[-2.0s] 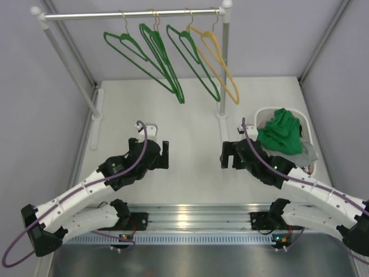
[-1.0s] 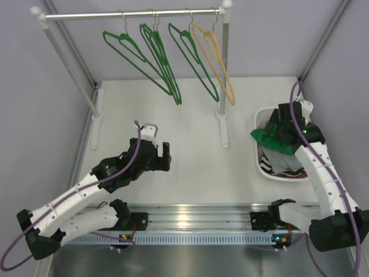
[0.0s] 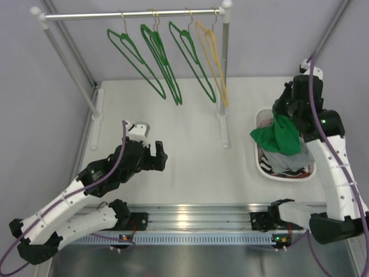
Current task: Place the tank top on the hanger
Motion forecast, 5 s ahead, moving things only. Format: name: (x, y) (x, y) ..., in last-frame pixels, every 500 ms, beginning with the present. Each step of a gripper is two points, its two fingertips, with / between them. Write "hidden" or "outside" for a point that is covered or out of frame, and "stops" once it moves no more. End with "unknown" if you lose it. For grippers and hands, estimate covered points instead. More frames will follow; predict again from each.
green tank top: (278, 135) (257, 115) (242, 152) (241, 151) (241, 150) (241, 147) (238, 136) (235, 139) (234, 141) stops
robot's left gripper: (145, 152)/(166, 156) (140, 142)/(162, 145) (161, 160)/(179, 162) (195, 165)/(208, 162) (216, 164)/(221, 162) (202, 150)/(202, 150) (187, 141)/(194, 140) (203, 147)/(211, 143) (207, 154)/(215, 150) (203, 151)/(212, 147) (201, 157)/(211, 152)
robot's right gripper: (278, 103)/(278, 103) (274, 93)/(275, 93) (232, 145)/(233, 145) (229, 140)/(230, 140) (231, 141)/(232, 141) (236, 135)/(237, 135) (226, 118)/(227, 118) (221, 124)/(221, 123) stops

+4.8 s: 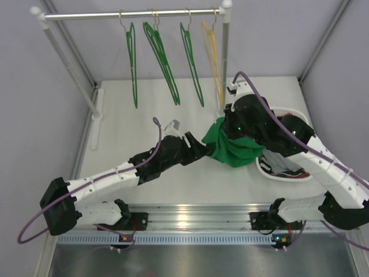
green tank top: (234, 143) (232, 142) (223, 133) (184, 145) (182, 166) (186, 176) stops
robot's left gripper: (199, 155)/(209, 150) (207, 156)/(213, 153) (189, 125)/(189, 125) (173, 103)/(173, 103) (178, 146)/(178, 146) (177, 175)/(180, 174) (169, 157)/(179, 157) (127, 93)/(143, 95) (112, 55)/(132, 53) (122, 58)/(128, 58) (125, 58)/(125, 58)
robot's right gripper: (222, 126)/(223, 126) (222, 126)/(223, 126) (225, 119)/(226, 119) (227, 107)/(228, 106) (224, 157)/(226, 156) (212, 190)/(225, 183) (214, 178)/(228, 174) (216, 178)/(229, 173) (213, 179)/(225, 174) (214, 178)/(223, 174) (216, 177)/(221, 175)

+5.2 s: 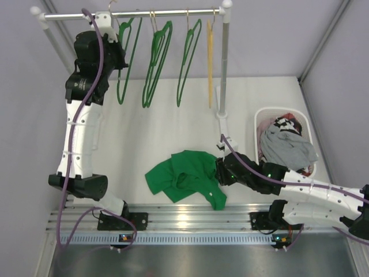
green hanger: (126, 55) (122, 64) (129, 120) (142, 149) (154, 163) (161, 167) (163, 168) (164, 168) (164, 168) (166, 170) (170, 174)
robot's left gripper: (122, 52)/(122, 52) (116, 64)/(116, 64) (123, 120)/(123, 120) (134, 151)/(134, 151) (148, 163)/(148, 163) (153, 166)/(153, 166) (156, 167)/(156, 167) (156, 167)/(156, 167) (157, 167)/(157, 167) (158, 169)/(158, 169) (161, 173)/(161, 173)
robot's right gripper: (216, 175)/(220, 173) (216, 174)/(221, 171) (215, 175)/(221, 172) (218, 187)/(224, 184) (212, 191)/(217, 189) (213, 197)/(218, 195) (216, 196)/(220, 194) (214, 199)/(223, 195) (218, 199)/(220, 198) (224, 184)/(226, 183) (229, 175)/(231, 175)

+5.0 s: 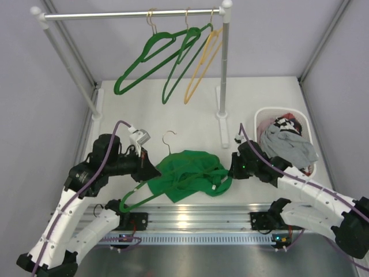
green tank top: (187, 175) (188, 175) (188, 174) (189, 173) (189, 172) (189, 174) (191, 174) (193, 174) stops
green hanger: (170, 174) (176, 175) (183, 173) (191, 170) (197, 169) (198, 170) (204, 168) (210, 167) (212, 167) (212, 167) (214, 165)
robot's left gripper: (161, 173)/(161, 173) (167, 176)/(167, 176) (173, 176)/(173, 176) (181, 169)/(181, 169) (189, 170)/(189, 170) (188, 171)/(188, 171) (195, 169)/(195, 169) (202, 169)/(202, 169) (205, 169)/(205, 169) (203, 168)/(203, 168) (207, 168)/(207, 169)
robot's right gripper: (229, 174)/(231, 174) (229, 167)/(231, 167) (229, 163)/(230, 163) (226, 155)/(227, 154) (223, 147)/(227, 146) (226, 149)/(235, 148) (222, 148)/(230, 144) (207, 154)/(218, 147) (206, 152)/(217, 147) (204, 147)/(214, 143) (206, 147)/(215, 144)

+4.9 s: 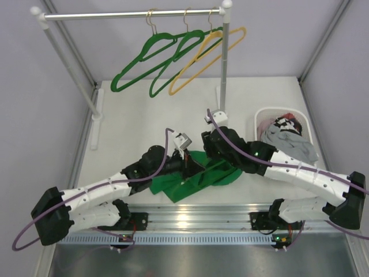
green tank top: (195, 174) (199, 175) (201, 176) (202, 176) (203, 177) (203, 177) stops
green hanger: (213, 164) (220, 167) (221, 166) (222, 171) (223, 176) (223, 177) (223, 177) (225, 175) (230, 169) (233, 166) (237, 163)
robot's left gripper: (205, 168)/(205, 168) (212, 170)/(212, 170) (209, 164)/(213, 167) (196, 152)/(203, 155) (190, 166)/(197, 169) (193, 184)/(200, 187) (194, 183)/(201, 186) (199, 182)/(200, 182) (196, 179)/(196, 179) (184, 180)/(184, 180) (177, 177)/(177, 177)
robot's right gripper: (205, 147)/(213, 143) (215, 149)/(219, 147) (218, 149)/(219, 149) (216, 154)/(217, 153) (216, 158)/(217, 157) (216, 158)/(217, 158) (216, 158)/(217, 157) (217, 158)/(217, 157) (224, 153)/(225, 153) (230, 150)/(231, 150) (234, 147)/(235, 146)

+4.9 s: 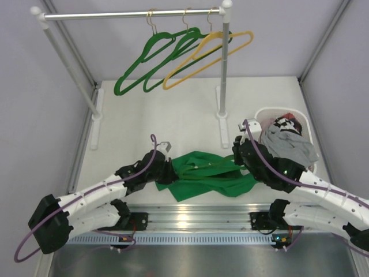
green tank top: (206, 176) (205, 175) (205, 175) (205, 175) (204, 175) (203, 175) (203, 174) (203, 174) (214, 161) (223, 155) (218, 167)
green hanger: (237, 163) (239, 163) (240, 162) (242, 161) (242, 160) (240, 160) (238, 158) (238, 158) (241, 130) (240, 120) (227, 141)
robot's left gripper: (177, 178)/(177, 178) (176, 171)/(176, 171) (173, 172)/(173, 172) (172, 168)/(172, 168) (181, 161)/(181, 161) (190, 158)/(190, 158) (193, 150)/(195, 150) (188, 149)/(195, 150) (172, 113)/(180, 119) (164, 107)/(173, 115) (177, 138)/(184, 145)
robot's right gripper: (234, 147)/(235, 147) (236, 145)/(237, 145) (238, 144)/(239, 144) (239, 143)/(240, 143) (239, 143)/(241, 143) (236, 142)/(237, 141) (231, 140)/(232, 139) (229, 141)/(230, 141) (243, 99)/(245, 98) (228, 107)/(229, 106) (215, 126)/(216, 126)

